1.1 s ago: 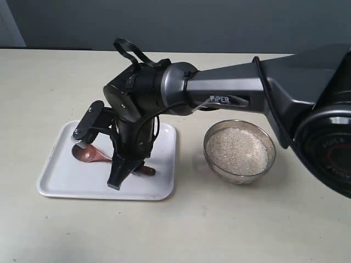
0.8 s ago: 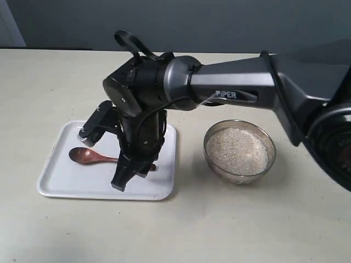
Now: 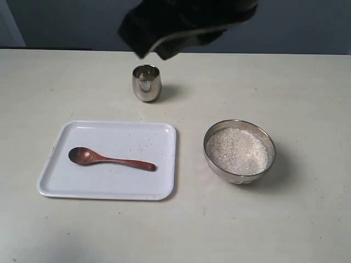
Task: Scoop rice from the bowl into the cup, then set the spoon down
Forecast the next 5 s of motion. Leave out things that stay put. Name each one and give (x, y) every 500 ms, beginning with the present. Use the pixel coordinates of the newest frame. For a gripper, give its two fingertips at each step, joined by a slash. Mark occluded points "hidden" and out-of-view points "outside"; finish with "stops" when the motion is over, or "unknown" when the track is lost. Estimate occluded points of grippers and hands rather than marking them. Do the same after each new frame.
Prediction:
robot's right gripper: (160, 48)/(160, 48) outside outside outside outside stops

